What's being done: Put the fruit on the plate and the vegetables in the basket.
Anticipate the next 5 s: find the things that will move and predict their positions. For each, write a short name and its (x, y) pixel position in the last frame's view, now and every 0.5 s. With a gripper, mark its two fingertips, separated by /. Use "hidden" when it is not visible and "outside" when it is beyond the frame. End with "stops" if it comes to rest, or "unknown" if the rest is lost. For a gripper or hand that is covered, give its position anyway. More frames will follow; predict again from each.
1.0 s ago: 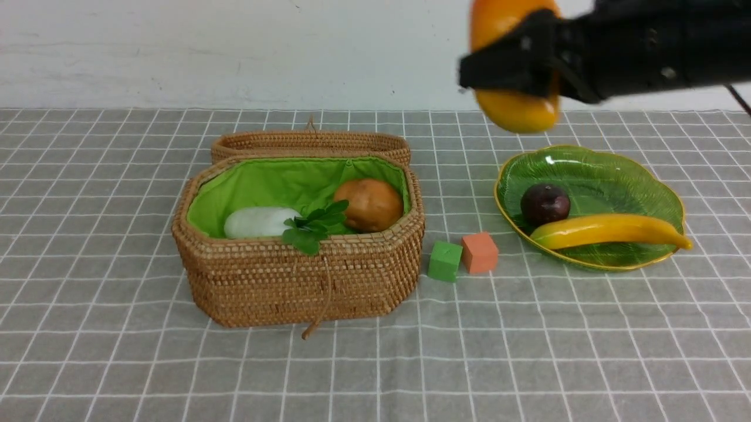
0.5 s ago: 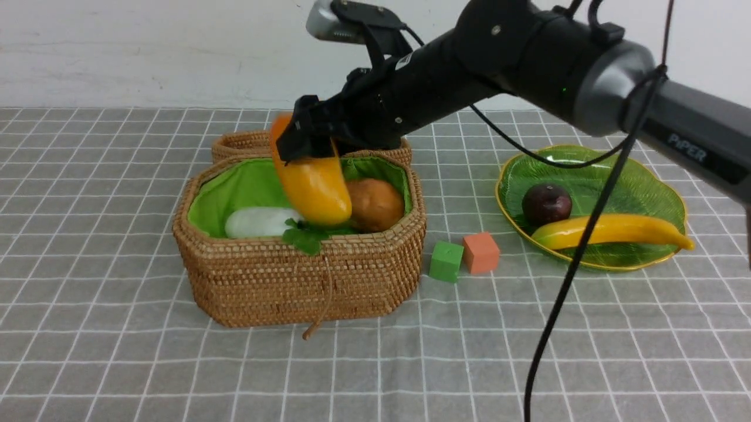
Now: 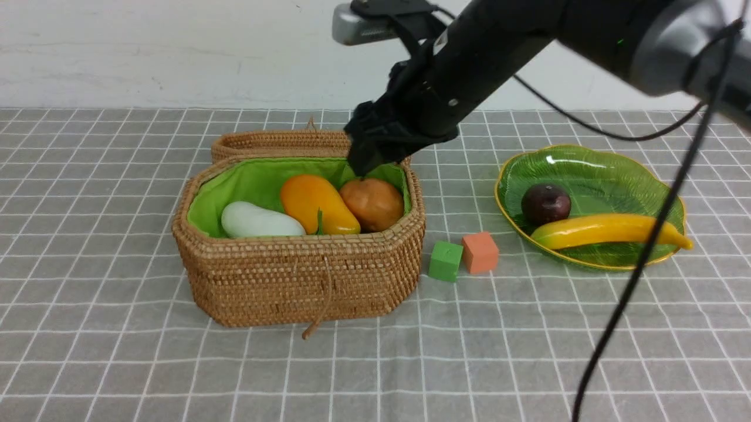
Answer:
robot's right gripper: (358, 164)/(393, 151) (533, 185)/(533, 185) (534, 187)/(534, 187) (676, 75)/(677, 74) outside outside outside stops

